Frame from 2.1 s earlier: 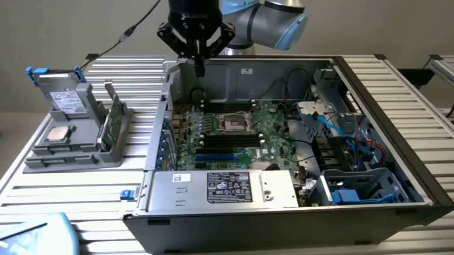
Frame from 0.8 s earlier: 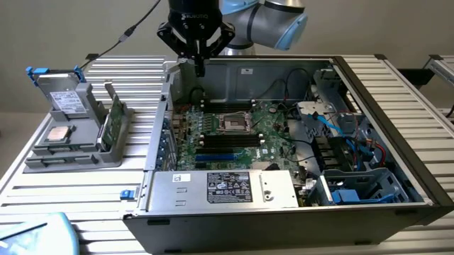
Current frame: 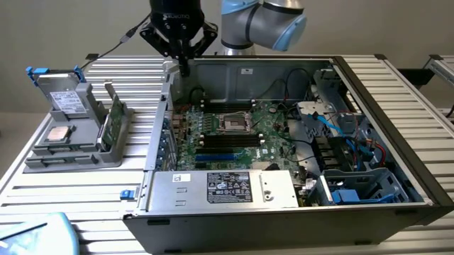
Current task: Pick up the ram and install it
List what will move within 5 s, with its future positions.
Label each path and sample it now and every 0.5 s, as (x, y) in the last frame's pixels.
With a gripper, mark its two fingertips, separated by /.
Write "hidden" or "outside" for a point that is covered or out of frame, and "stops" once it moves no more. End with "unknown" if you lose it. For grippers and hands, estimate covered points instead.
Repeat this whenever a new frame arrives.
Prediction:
gripper: (188, 73)/(188, 73) (176, 74)/(176, 74) (165, 76)/(165, 76) (154, 79)/(154, 79) (143, 80)/(142, 80) (131, 80)/(130, 80) (117, 80)/(117, 80) (104, 80)/(104, 80) (92, 79)/(92, 79) (82, 78)/(82, 78) (76, 78)/(76, 78)

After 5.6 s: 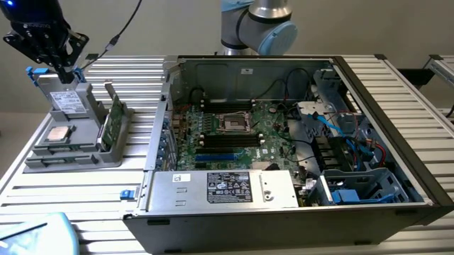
gripper: (69, 79)/(69, 79) (63, 80)/(63, 80) (55, 80)/(55, 80) (45, 80)/(45, 80) (42, 80)/(41, 80) stops

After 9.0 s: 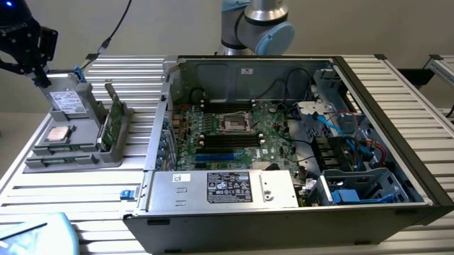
gripper: (44, 84)/(44, 84) (44, 84)/(44, 84) (44, 84)/(44, 84) (44, 84)/(44, 85) (44, 85)/(44, 85) (44, 85)/(44, 85) (44, 85)/(44, 85) (45, 84)/(43, 86) (46, 81)/(40, 89) (40, 82)/(33, 90) (36, 88)/(28, 97)

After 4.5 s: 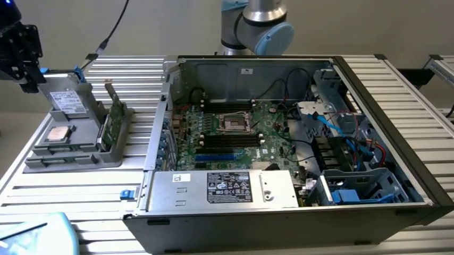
gripper: (40, 82)/(33, 90) (36, 88)/(28, 97) (34, 95)/(27, 104) (32, 102)/(25, 112) (32, 109)/(24, 119) (32, 115)/(26, 126) (35, 121)/(29, 132) (39, 125)/(32, 136) (41, 129)/(35, 140) (44, 132)/(37, 143) (46, 135)/(40, 146)

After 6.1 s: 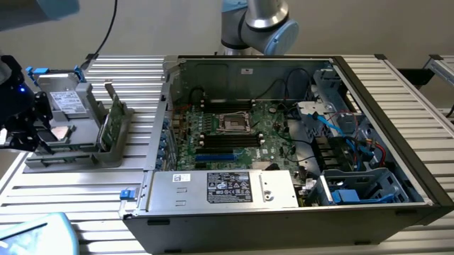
gripper: (51, 141)/(45, 152) (53, 144)/(48, 155) (58, 146)/(53, 157) (62, 148)/(58, 159) (63, 148)/(59, 159) (66, 149)/(62, 159) (66, 148)/(62, 159) (65, 149)/(61, 159) (66, 150)/(62, 161) stops

